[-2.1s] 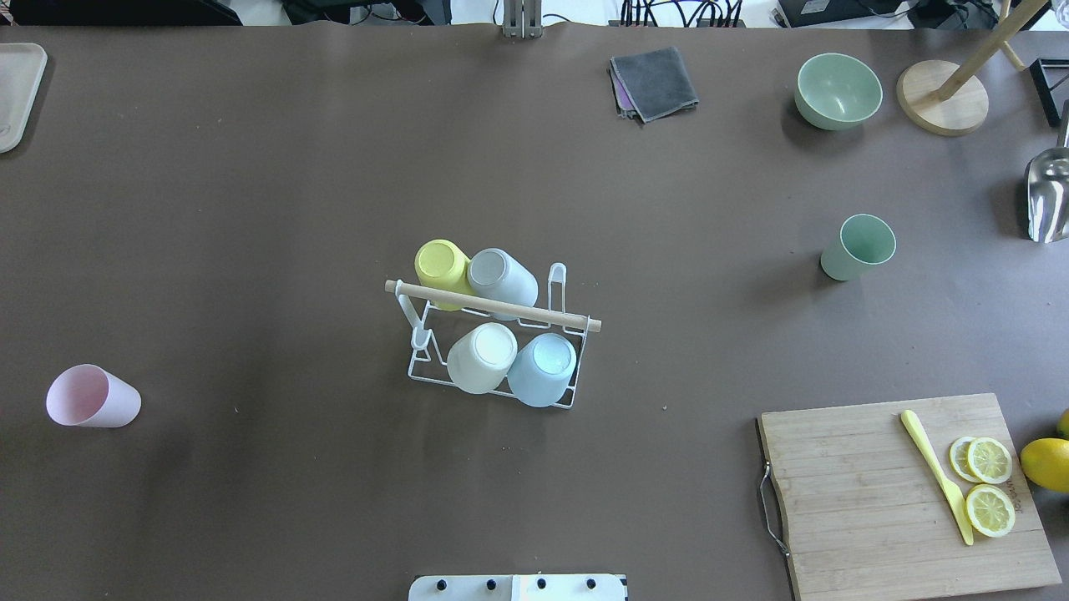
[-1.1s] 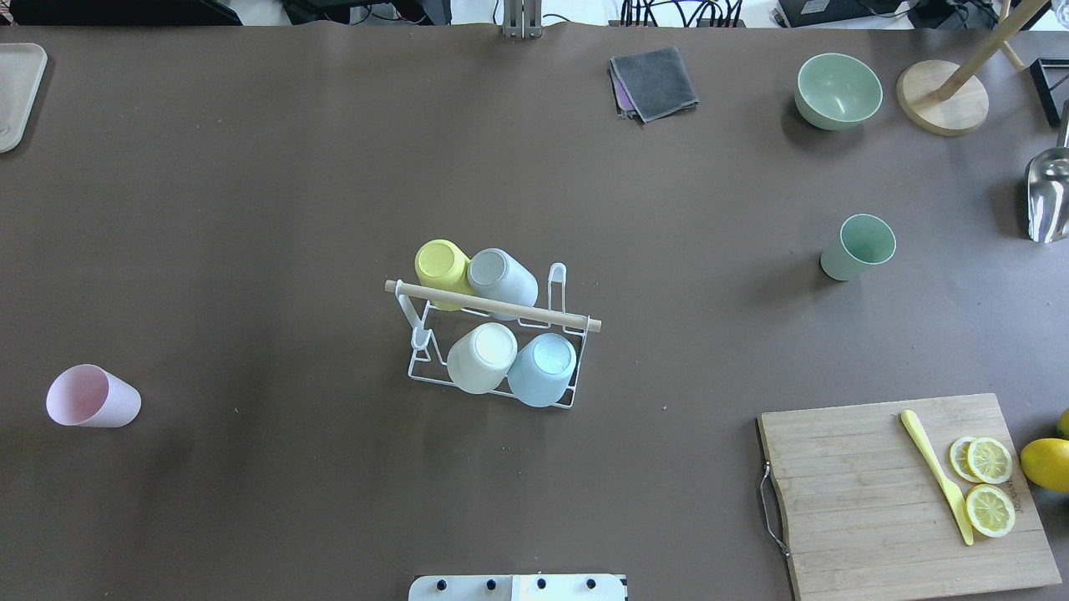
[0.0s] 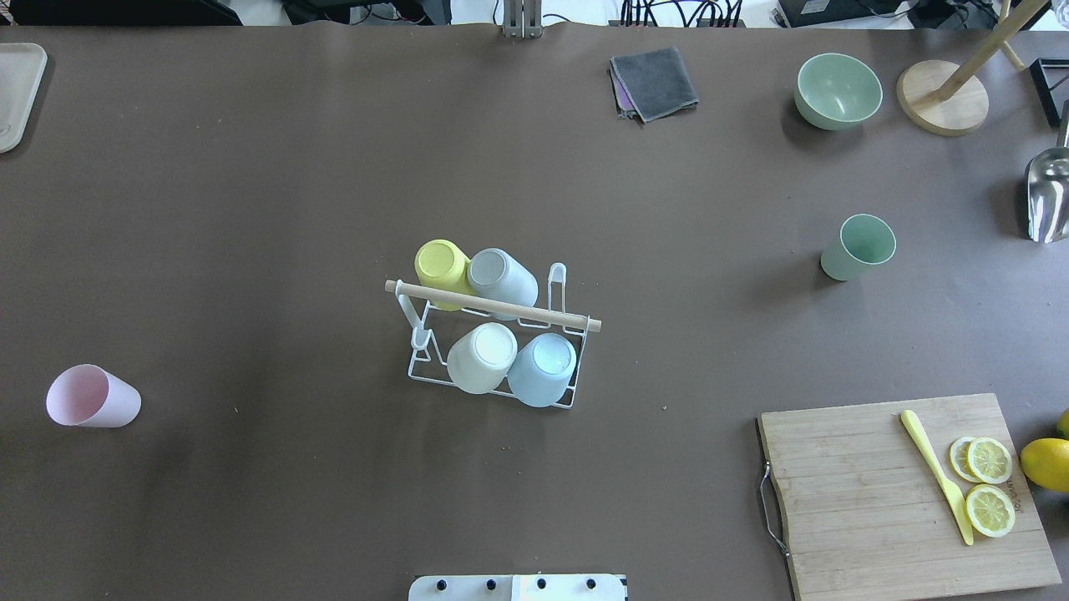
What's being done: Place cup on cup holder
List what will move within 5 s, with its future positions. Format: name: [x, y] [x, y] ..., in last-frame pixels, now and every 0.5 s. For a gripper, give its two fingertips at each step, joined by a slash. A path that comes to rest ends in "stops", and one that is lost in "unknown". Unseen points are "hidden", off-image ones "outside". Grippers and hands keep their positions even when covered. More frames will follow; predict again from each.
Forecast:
robot's left gripper: outside outside outside outside outside outside outside outside/[32, 295] [8, 293]/[69, 332] [62, 316]/[106, 362] [75, 338]/[108, 383]
robot's right gripper: outside outside outside [1054, 210]/outside [937, 202]/[996, 185] [845, 187]/[898, 164] [795, 183]/[841, 158] [794, 208]/[834, 173] [806, 224]/[841, 185] [797, 235]/[830, 196] [803, 244]/[833, 205]

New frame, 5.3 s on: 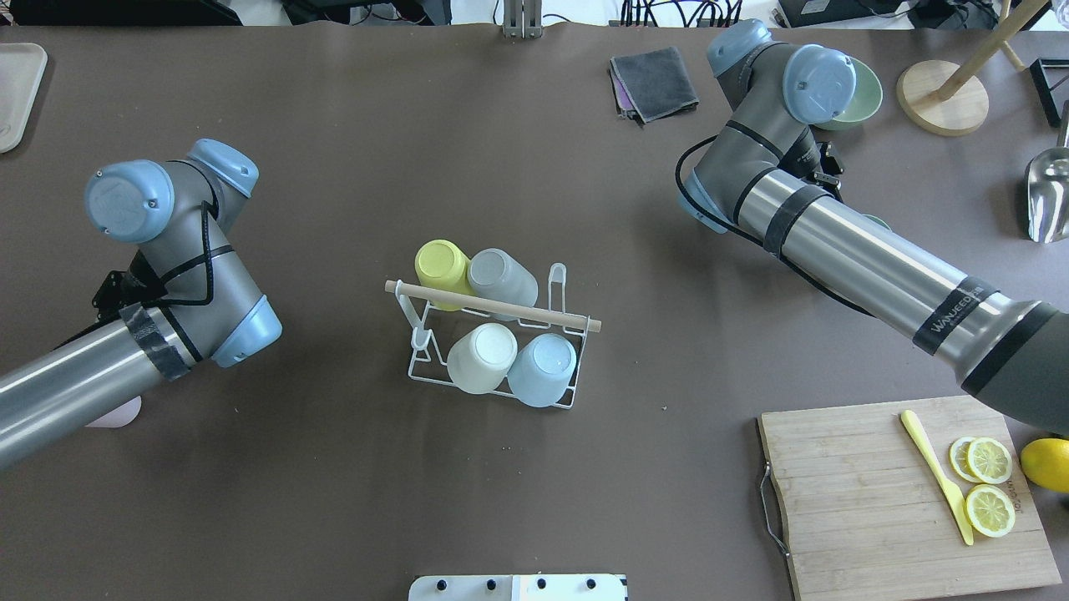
pink cup: [94, 397] hidden hidden [94, 397] [90, 396] hidden hidden [207, 290] [237, 238] [310, 261] [358, 317]
mint green cup: [859, 247] [859, 247] [859, 247] [859, 247] [859, 247] [859, 247] [865, 239] [871, 231] [860, 185] hidden [775, 80]
robot's left gripper: [83, 351]/[116, 395] [66, 377]/[101, 421] [40, 387]/[77, 432] [33, 391]/[70, 437] [25, 397]/[52, 434] [45, 378]/[68, 414] [87, 351]/[111, 391] [176, 304]/[202, 342] [233, 240]/[261, 280] [306, 253]/[342, 289] [354, 317]/[393, 351]
robot's right gripper: [803, 248]/[832, 209] [808, 254]/[837, 215] [812, 265]/[839, 227] [818, 271]/[843, 232] [828, 272]/[852, 233] [835, 274]/[859, 234] [848, 278]/[870, 238] [856, 263]/[875, 232] [850, 219]/[872, 188] [798, 164]/[822, 132] [758, 108]/[783, 78]

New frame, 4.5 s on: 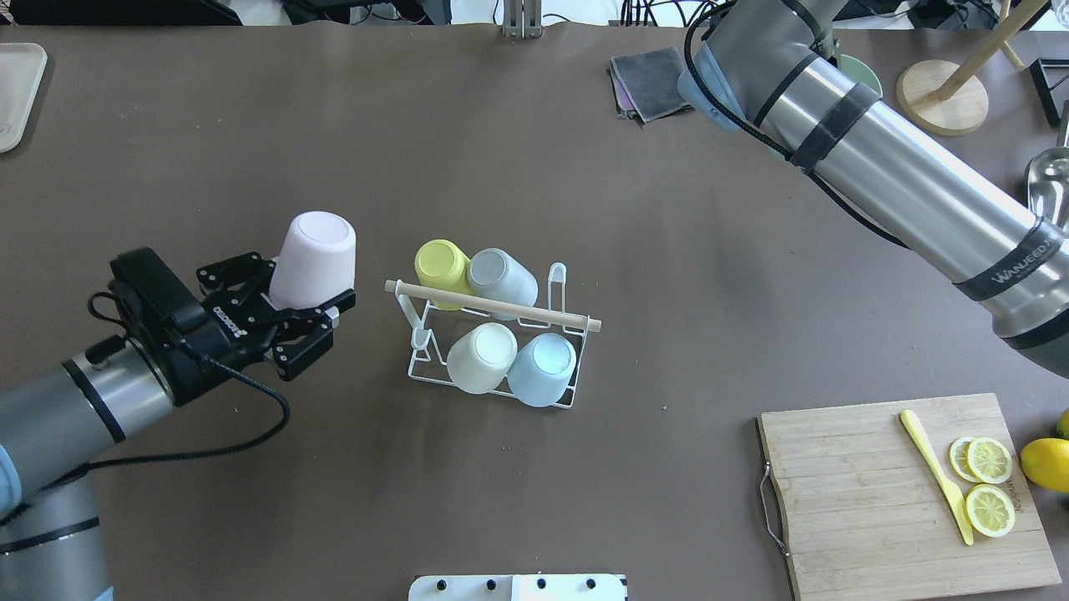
pink cup: [312, 262] [360, 318] [383, 325] [404, 326] [408, 329] [413, 333] [411, 334] [404, 336] [403, 338] [404, 344] [411, 354]
mint green cup: hidden [775, 80] [755, 56] [733, 30] [681, 61] [628, 93] [559, 164] [542, 206] [540, 229] [543, 239] [547, 246]
robot's left gripper: [308, 256]/[344, 292] [355, 318]/[393, 352] [382, 318]/[422, 349] [396, 321]/[436, 352] [405, 326]/[445, 355] [409, 329]/[448, 358] [406, 328]/[445, 356] [399, 330]/[437, 357] [396, 330]/[434, 357] [391, 330]/[438, 364] [385, 331]/[440, 370]
robot's right gripper: [796, 162]/[820, 131] [757, 107]/[782, 77] [743, 76]/[767, 44] [710, 54]/[736, 22] [622, 86]/[649, 53] [566, 117]/[593, 86] [528, 177]/[554, 146] [510, 219]/[534, 187] [509, 243]/[532, 209] [514, 257]/[535, 223] [514, 261]/[536, 227]

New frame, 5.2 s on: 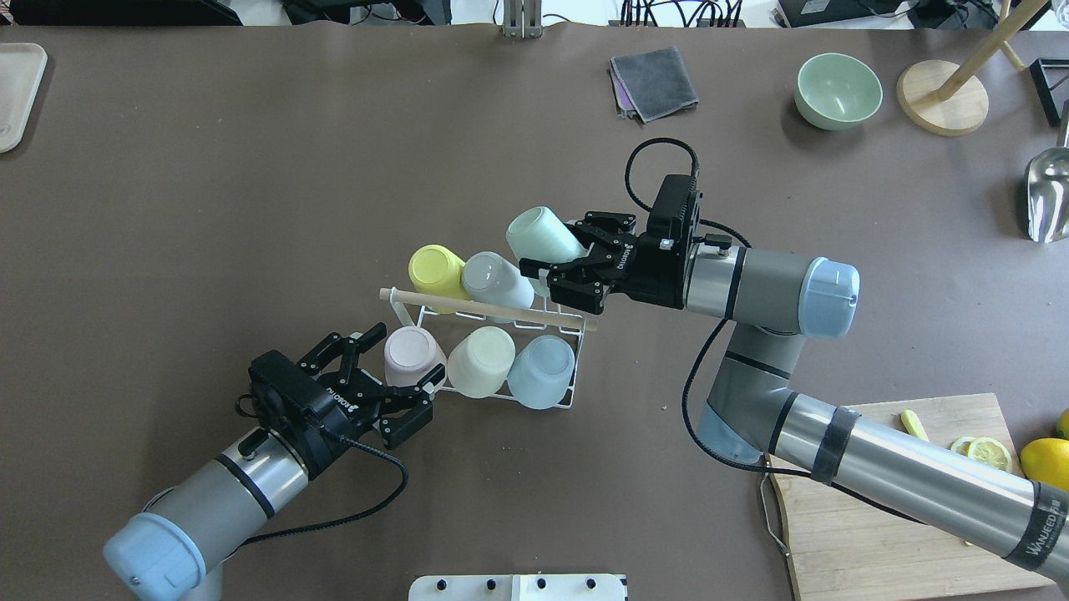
mint green cup: [548, 249] [551, 271] [554, 290] stops
robot's left gripper: [382, 331]/[436, 370] [315, 351]/[369, 394] [245, 394]/[295, 446] [120, 370]/[178, 405] outside outside outside outside outside outside outside
robot's right gripper: [517, 263]/[538, 228] [522, 260]/[543, 226] [526, 256]/[556, 212] [554, 205]/[591, 168] [604, 162]/[652, 137] [669, 141]/[725, 125] [775, 150]/[838, 140] [911, 178]/[980, 157] [1052, 225]/outside outside outside

